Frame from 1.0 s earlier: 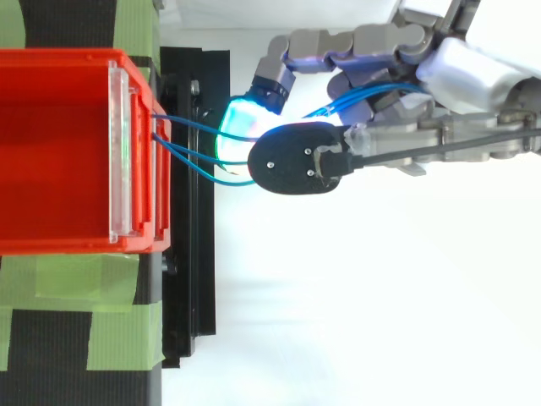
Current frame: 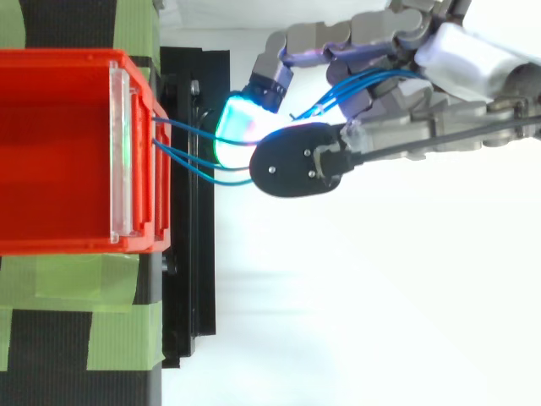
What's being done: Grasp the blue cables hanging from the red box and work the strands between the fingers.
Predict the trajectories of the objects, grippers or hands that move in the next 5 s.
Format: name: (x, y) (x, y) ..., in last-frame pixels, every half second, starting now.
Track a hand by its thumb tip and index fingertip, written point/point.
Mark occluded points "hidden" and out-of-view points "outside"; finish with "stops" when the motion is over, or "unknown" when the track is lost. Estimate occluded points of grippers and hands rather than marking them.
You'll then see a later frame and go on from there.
blue cable bundle: (272, 135) (270, 151) (270, 151) (270, 151) (270, 151) (270, 152) (270, 171) (269, 176) (269, 179) (270, 185) (270, 190)
robot hand: (254, 167)/(232, 162) (254, 186)/(230, 180) (257, 185)/(231, 180) (256, 187)/(223, 180) (256, 186)/(221, 182) (257, 189)/(228, 184) (267, 233)/(219, 206) (276, 242)/(221, 211) (284, 230)/(229, 214) (278, 219)/(244, 224) (268, 221)/(250, 232)

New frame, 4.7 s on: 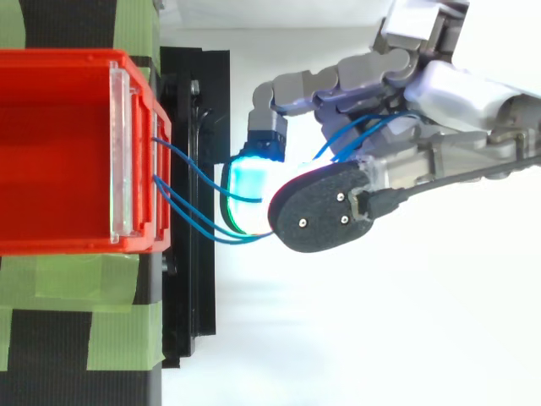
blue cable bundle: (270, 189) (270, 191) (270, 193) (269, 207) (267, 222) (264, 233) (261, 237) (258, 241) stops
robot hand: (271, 219)/(250, 230) (265, 222)/(249, 233) (260, 226)/(249, 235) (256, 252)/(246, 251) (252, 277)/(244, 268) (248, 294)/(242, 278) (244, 296)/(240, 280) (240, 299)/(238, 282) stops

